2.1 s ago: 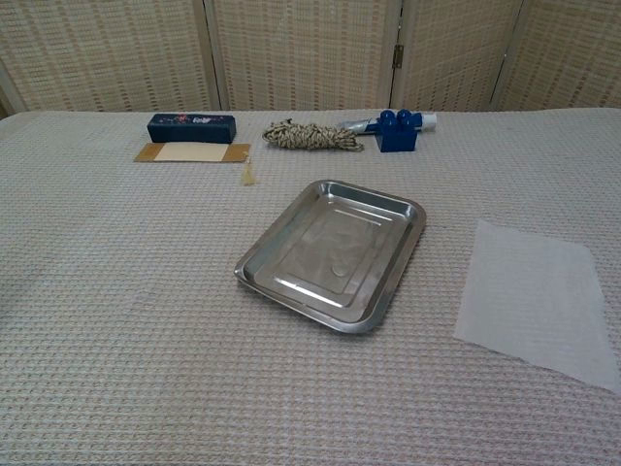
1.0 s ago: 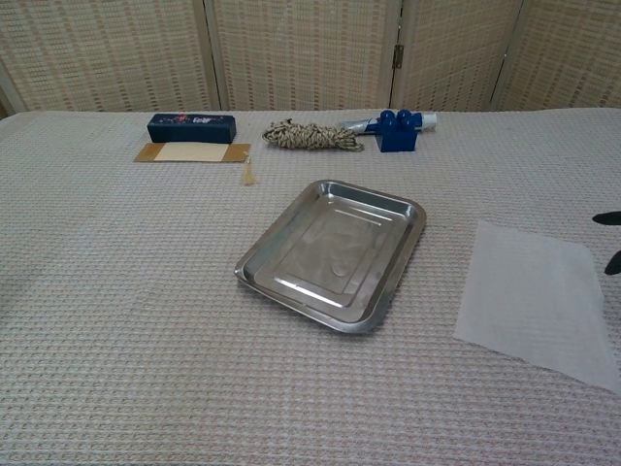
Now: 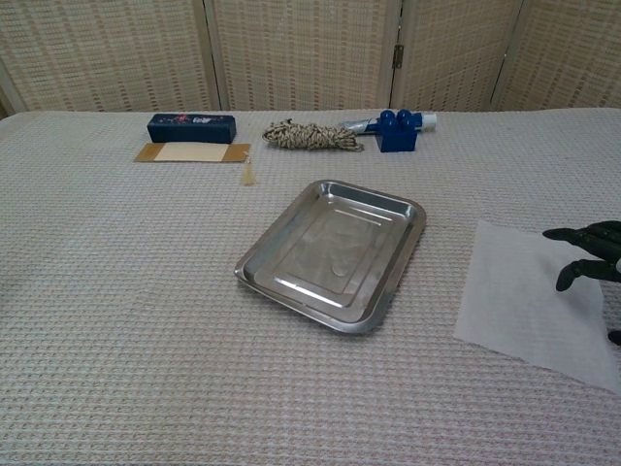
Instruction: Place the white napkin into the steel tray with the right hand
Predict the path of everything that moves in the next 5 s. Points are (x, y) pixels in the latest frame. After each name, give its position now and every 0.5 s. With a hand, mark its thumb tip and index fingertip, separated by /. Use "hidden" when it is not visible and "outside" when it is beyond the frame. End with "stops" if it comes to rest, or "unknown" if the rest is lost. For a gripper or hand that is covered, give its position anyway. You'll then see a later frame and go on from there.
white napkin: (535, 299) (542, 309) (547, 310) (549, 291) (534, 239) (449, 209) (407, 250) (381, 250) (369, 249) (375, 248) (366, 250)
right robot hand: (609, 337)/(560, 288) (619, 340)/(563, 311) (619, 339)/(593, 317) (619, 315)/(597, 294) (604, 244)/(576, 223) (522, 211)/(493, 191) (466, 251)/(445, 233) (439, 253)/(423, 235) (426, 250)/(410, 234) (432, 249)/(356, 172) (426, 257)/(352, 183)

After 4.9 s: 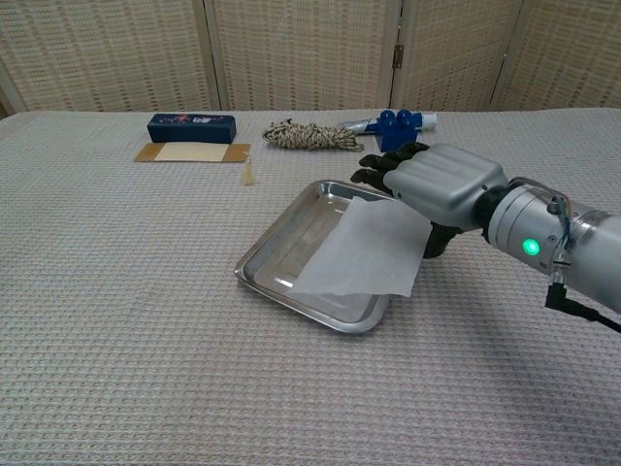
white napkin: (367, 248) (363, 259) (346, 259) (347, 257) (347, 256) (347, 256) (347, 256) (330, 252) stops
right robot hand: (426, 254)/(352, 179) (428, 266)/(350, 202) (414, 267)/(336, 208) (423, 264)/(341, 202) (443, 260)/(369, 200) (467, 256)/(407, 216) (454, 264)/(405, 243) (432, 278)/(383, 252) (438, 269)/(390, 247) (487, 210)/(422, 166) outside

